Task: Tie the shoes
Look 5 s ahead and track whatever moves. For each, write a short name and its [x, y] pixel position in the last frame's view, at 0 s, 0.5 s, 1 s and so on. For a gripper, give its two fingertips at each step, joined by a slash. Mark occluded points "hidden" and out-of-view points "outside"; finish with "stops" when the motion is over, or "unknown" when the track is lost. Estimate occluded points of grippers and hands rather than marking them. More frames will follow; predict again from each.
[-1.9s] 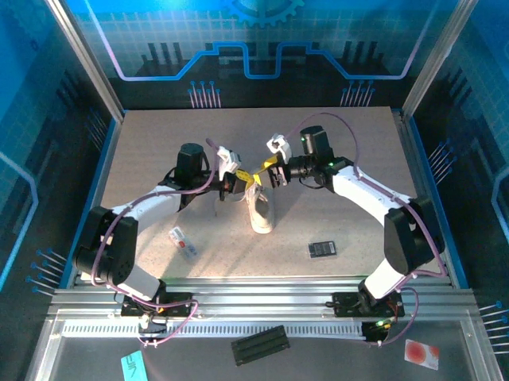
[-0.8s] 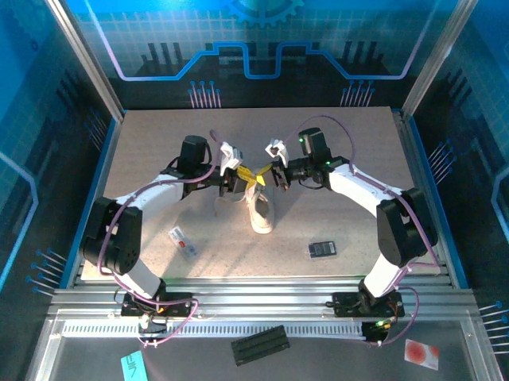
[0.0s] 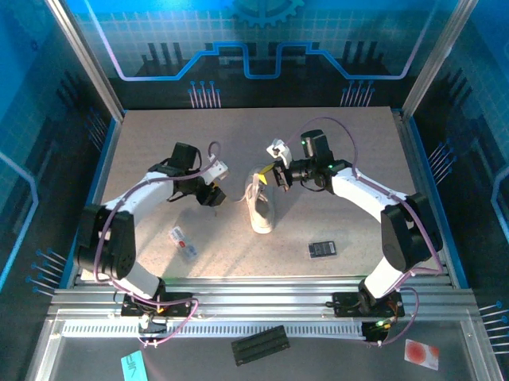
robot's left gripper: [217, 187]/[224, 197] [214, 199]/[223, 204] [213, 192]/[214, 192] [236, 199]/[236, 199] [283, 208]/[289, 212] [260, 185]/[271, 193] [239, 180]/[248, 187] [249, 182]/[257, 191] [256, 179]/[258, 182] stops

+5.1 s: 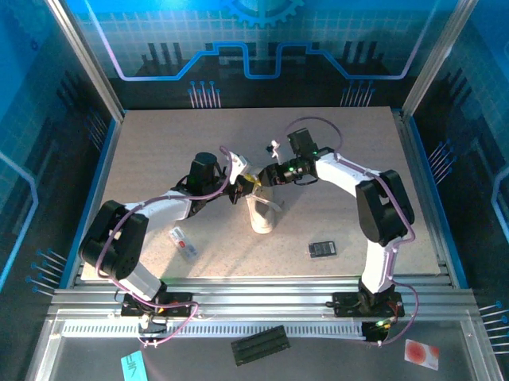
robot's right gripper: [258, 182]/[265, 180] [259, 188]/[265, 187] [264, 188]/[266, 187] [265, 186]/[268, 185] [259, 179]/[264, 178] [262, 187]/[264, 187] [269, 185]/[271, 184] [267, 178]/[274, 178] [261, 184]/[267, 182] [262, 185]/[262, 185] [267, 179]/[268, 179]

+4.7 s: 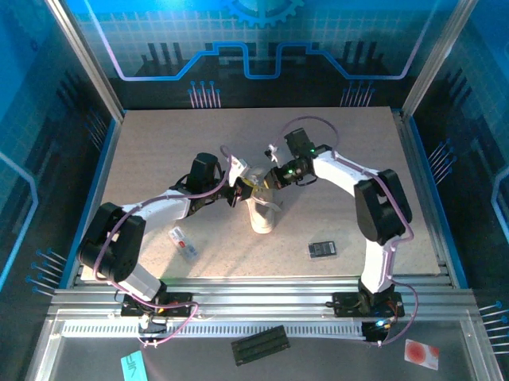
white sneaker with laces: [260, 199] [265, 198] [269, 196] stops
robot's left gripper: [256, 188]/[256, 188] [256, 185]/[257, 185] [256, 188]/[256, 188] [258, 185]/[258, 185] [260, 182]/[260, 182] [261, 181]/[261, 181] stops
robot's right gripper: [266, 184]/[267, 184] [268, 184]/[268, 184] [272, 174]/[272, 174] [276, 173]/[278, 173] [283, 176]/[289, 175] [273, 205]/[280, 199] [274, 205]/[281, 197] [277, 201]/[285, 193] [282, 202]/[282, 201] [279, 190]/[280, 189] [273, 181]/[275, 180]

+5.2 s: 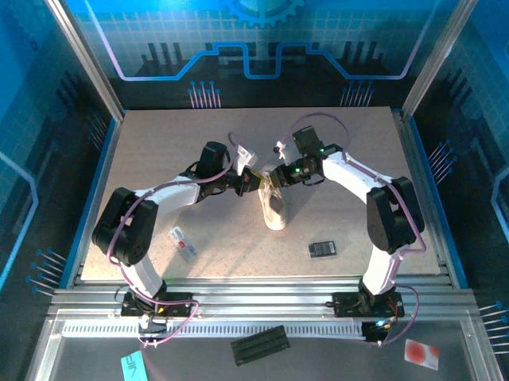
robot's right gripper: [272, 182]/[276, 181] [270, 183]/[278, 181] [276, 177]/[285, 176] [279, 188]/[287, 186] [280, 195]/[287, 191] [281, 197]/[283, 196] [280, 200]/[283, 198] [272, 209]/[272, 209] [275, 185]/[276, 185] stops

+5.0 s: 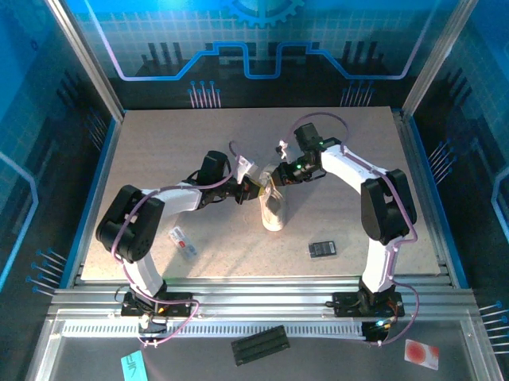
robot's left gripper: [263, 189]/[263, 189] [258, 191]/[262, 195] [239, 174]/[246, 182] [248, 161]/[253, 169] [259, 163]/[262, 174] [269, 170]/[269, 180] [271, 175]/[270, 183] [270, 183]/[270, 183] stops

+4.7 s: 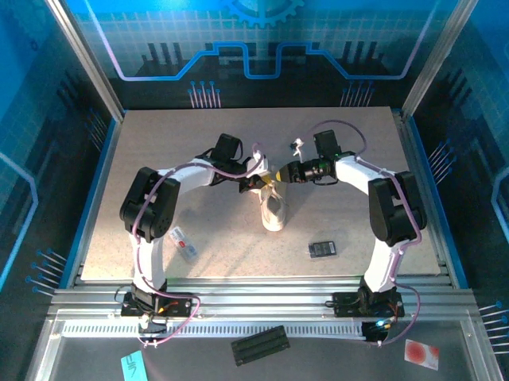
robot's left gripper: [270, 182]/[270, 182] [272, 181]/[272, 181] [271, 181]/[271, 181] [271, 181]/[271, 181] [272, 181]/[272, 183] [268, 172]/[270, 184] [253, 180]/[256, 189] [255, 190]/[261, 197] [265, 197]/[265, 197] [273, 191]/[273, 191] [284, 194]/[291, 197]

